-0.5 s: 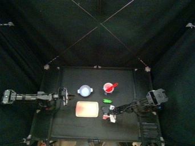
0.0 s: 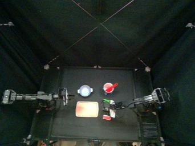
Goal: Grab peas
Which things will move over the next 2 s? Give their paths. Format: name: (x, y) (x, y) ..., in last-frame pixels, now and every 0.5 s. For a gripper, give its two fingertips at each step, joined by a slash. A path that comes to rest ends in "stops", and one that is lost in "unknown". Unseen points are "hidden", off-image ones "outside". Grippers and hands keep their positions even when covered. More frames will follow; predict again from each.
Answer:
robot's right gripper: (104, 117)/(104, 111) (106, 109)/(107, 103) (107, 105)/(108, 99) (108, 105)/(109, 99) (108, 105)/(109, 100)

